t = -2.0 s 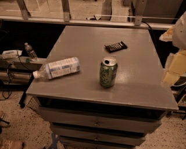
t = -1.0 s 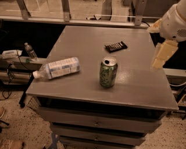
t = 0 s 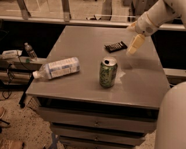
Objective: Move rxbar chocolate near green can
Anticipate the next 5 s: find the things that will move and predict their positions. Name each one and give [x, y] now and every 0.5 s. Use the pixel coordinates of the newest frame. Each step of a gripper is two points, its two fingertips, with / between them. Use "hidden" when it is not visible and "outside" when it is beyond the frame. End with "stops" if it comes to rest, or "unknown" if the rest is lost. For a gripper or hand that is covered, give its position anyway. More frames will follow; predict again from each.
robot gripper: [128, 55]/[127, 29] [124, 54]/[127, 31] [122, 54]/[127, 32] [120, 54]/[126, 33] [118, 55]/[124, 34] [115, 56]/[121, 35] [114, 58]/[119, 36] [114, 58]/[117, 38] [114, 58]/[116, 41] [114, 55]/[115, 44] [115, 51]/[115, 47]

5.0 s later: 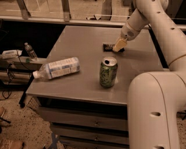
black chocolate rxbar: [114, 48] [116, 47] [121, 44] [124, 45] [124, 53] [123, 60] [122, 65] [121, 66] [119, 68] [119, 69] [119, 70]
robot gripper: [115, 51]/[115, 47] [117, 49]/[117, 45] [123, 47]/[123, 42] [127, 48]/[126, 43] [125, 56]/[124, 50] [124, 64]/[123, 57] [123, 69]/[122, 61] [122, 70]/[120, 62] [121, 71]/[119, 63] [122, 75]/[120, 59] [124, 78]/[120, 55]

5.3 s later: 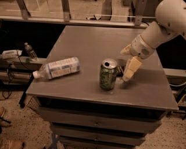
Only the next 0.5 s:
robot gripper: [125, 80]/[121, 53] [133, 78]/[130, 48]

